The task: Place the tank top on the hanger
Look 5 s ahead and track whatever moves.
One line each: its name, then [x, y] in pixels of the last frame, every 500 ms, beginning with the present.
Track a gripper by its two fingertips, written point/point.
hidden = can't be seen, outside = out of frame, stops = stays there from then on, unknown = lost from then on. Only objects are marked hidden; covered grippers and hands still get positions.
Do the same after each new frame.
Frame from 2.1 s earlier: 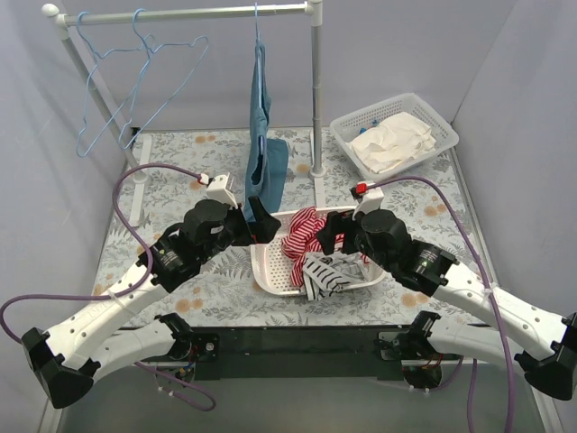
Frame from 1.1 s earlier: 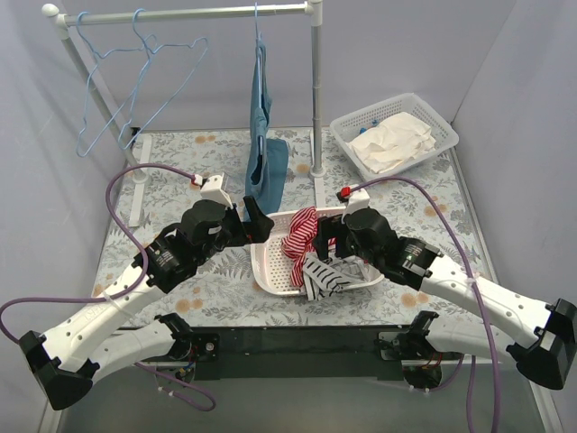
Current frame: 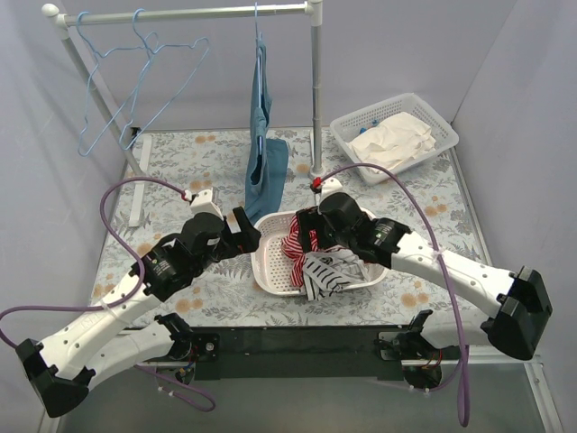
black and white striped tank top: [331, 272] [331, 272] [327, 263] [332, 219] [339, 171] [337, 167] [327, 174] [335, 177] [349, 178] [319, 208] [289, 251]
white oval perforated basket: [319, 251] [319, 251] [319, 251] [319, 251] [319, 251] [327, 250] [338, 249] [369, 245] [405, 240] [413, 239] [413, 239]
red and white striped garment: [317, 243] [317, 243] [316, 241] [316, 245] [316, 251] [322, 250] [332, 251] [363, 247] [398, 242] [406, 240] [406, 238]
robot's left gripper: [227, 239]/[259, 232] [230, 247]/[261, 240] [237, 250]/[268, 243] [239, 247]/[270, 240] [231, 251]/[261, 241] [214, 257]/[241, 241] [234, 265]/[263, 253] [287, 253]/[317, 246] [313, 254]/[342, 249] [237, 252]/[265, 237] [223, 248]/[254, 236]
robot's right gripper: [299, 238]/[325, 228] [311, 276]/[334, 263] [329, 265]/[329, 265] [344, 214]/[344, 214] [363, 146]/[363, 146] [349, 137]/[349, 137] [345, 138]/[345, 138] [367, 147]/[367, 147] [376, 146]/[376, 146] [323, 164]/[323, 164] [310, 258]/[332, 247]

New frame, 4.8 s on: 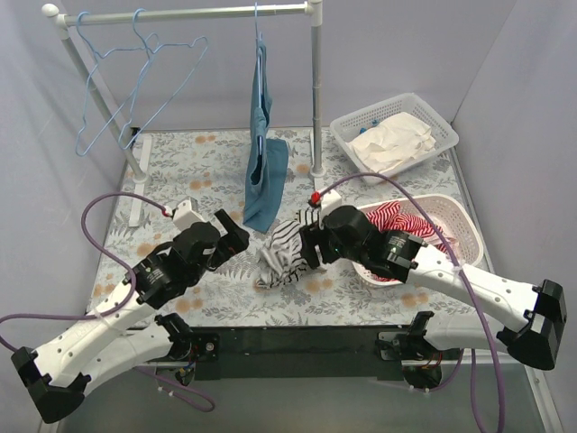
black and white striped tank top: [290, 250] [286, 253] [283, 257] [281, 255] [280, 232] [274, 241] [267, 262] [269, 256] [270, 253] [270, 253] [270, 238]
robot's left gripper: [218, 248]/[247, 232] [236, 253]/[266, 246] [253, 255]/[270, 252] [262, 241]/[264, 241] [252, 182]/[254, 182] [219, 197]/[236, 193] [212, 233]/[229, 228] [222, 268]/[234, 262] [222, 284]/[231, 276] [225, 266]/[227, 265] [207, 165]/[209, 165]
robot's right gripper: [301, 251]/[322, 238] [306, 257]/[324, 249] [284, 260]/[301, 251] [304, 237]/[304, 237] [313, 176]/[313, 176] [283, 188]/[283, 188] [253, 257]/[270, 247] [312, 271]/[329, 263] [312, 268]/[329, 261] [318, 257]/[318, 257] [329, 148]/[329, 148]

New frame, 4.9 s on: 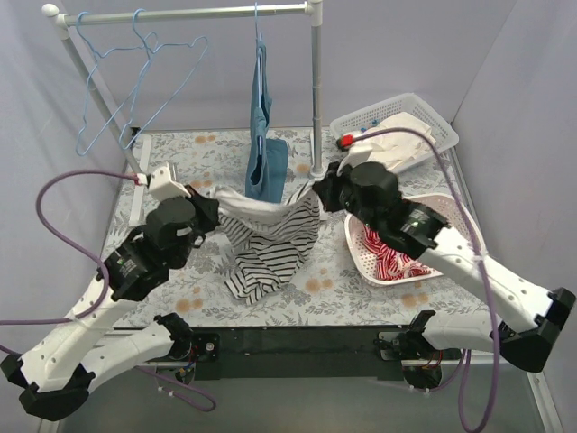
black and white striped tank top: [269, 240] [276, 226] [284, 235] [282, 241] stops
robot's left gripper: [214, 201]/[216, 200] [193, 128]/[195, 128] [233, 233]/[235, 232] [223, 245]/[244, 237] [196, 167]/[224, 166] [130, 76]/[174, 65] [71, 68]/[108, 53] [112, 92]/[132, 82] [130, 99]/[145, 92] [154, 106]/[162, 104] [157, 89]/[159, 89]
robot's right gripper: [316, 186]/[316, 186] [338, 90]/[338, 90] [318, 215]/[318, 215] [293, 234]/[306, 230] [302, 224]/[317, 219] [305, 237]/[319, 232] [303, 240]/[317, 234] [304, 245]/[317, 239] stops

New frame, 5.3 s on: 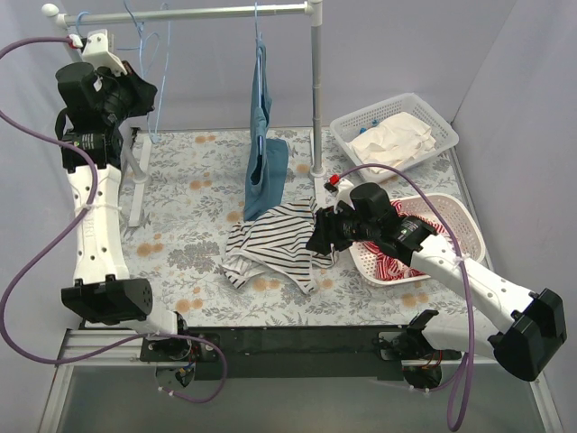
light blue wire hanger: [151, 65] [170, 125] [205, 201] [231, 228] [239, 229] [244, 239] [250, 244] [256, 246] [264, 242] [271, 241] [275, 241]
robot's left gripper: [153, 87]/[155, 87] [168, 154]/[169, 153] [207, 230]/[208, 230] [223, 247]/[225, 247] [233, 245]/[235, 245] [233, 258]/[234, 259] [234, 261]/[236, 261] [237, 266]/[239, 266] [248, 260]/[249, 261] [258, 260]/[259, 261] [269, 255]/[270, 255]
robot's right gripper: [306, 245]/[320, 239] [311, 245]/[325, 238] [309, 273]/[321, 265] [302, 294]/[314, 284] [311, 281]/[315, 279] [320, 241]/[320, 241] [313, 225]/[313, 225] [321, 225]/[321, 225] [317, 219]/[317, 219] [312, 212]/[312, 212] [308, 209]/[322, 200]

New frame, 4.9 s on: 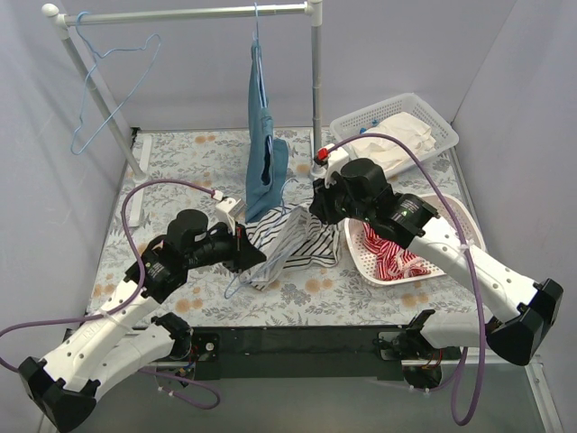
black and white striped tank top: [289, 242] [289, 242] [289, 243] [286, 246] [283, 248] [288, 248] [298, 246] [302, 246] [301, 248] [296, 249] [293, 248]
light blue wire hanger: [274, 241] [278, 241] [282, 240] [281, 242] [291, 241] [303, 241] [310, 242] [311, 245] [310, 240] [308, 233] [307, 226]
robot's left gripper: [266, 256]/[267, 257] [271, 256]/[272, 257] [276, 254]/[277, 255] [271, 249]/[279, 253] [243, 234]/[254, 231] [255, 277]/[263, 274] [271, 276]/[282, 272] [278, 281]/[289, 278] [286, 281]/[287, 280] [268, 270]/[269, 270] [251, 257]/[252, 257]
robot's right gripper: [310, 208]/[315, 205] [308, 210]/[326, 197] [289, 214]/[301, 201] [288, 209]/[289, 208] [293, 211]/[294, 210] [300, 212]/[301, 211] [306, 215]/[307, 214] [307, 215]/[309, 214] [310, 212]/[312, 210] [316, 201]/[318, 200] [313, 194]/[315, 193]

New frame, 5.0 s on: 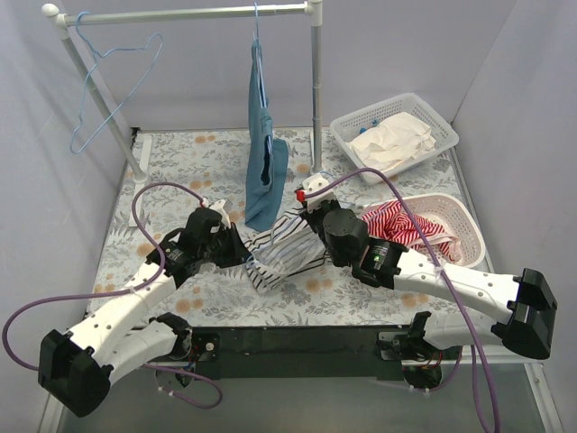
black and white striped tank top: [293, 248] [297, 245] [296, 241] [296, 236] [294, 227] [288, 219] [283, 229] [283, 250] stops
light blue wire hanger: [307, 226] [307, 224] [305, 217] [300, 202] [298, 176] [293, 158] [287, 168] [286, 197] stops
robot's left gripper: [251, 257]/[252, 257] [251, 257]/[252, 257] [254, 241]/[255, 241] [257, 214]/[258, 214] [242, 186]/[264, 187] [183, 117]/[209, 125] [200, 128]/[225, 138] [238, 200]/[253, 207] [242, 216]/[255, 222] [248, 223]/[256, 226] [251, 232]/[255, 234]
robot's right gripper: [314, 194]/[315, 193] [321, 193]/[323, 192] [319, 191]/[321, 189] [307, 174]/[309, 173] [296, 144]/[298, 143] [306, 67]/[309, 66] [284, 135]/[286, 133] [277, 164]/[279, 162] [276, 167]/[278, 165] stops

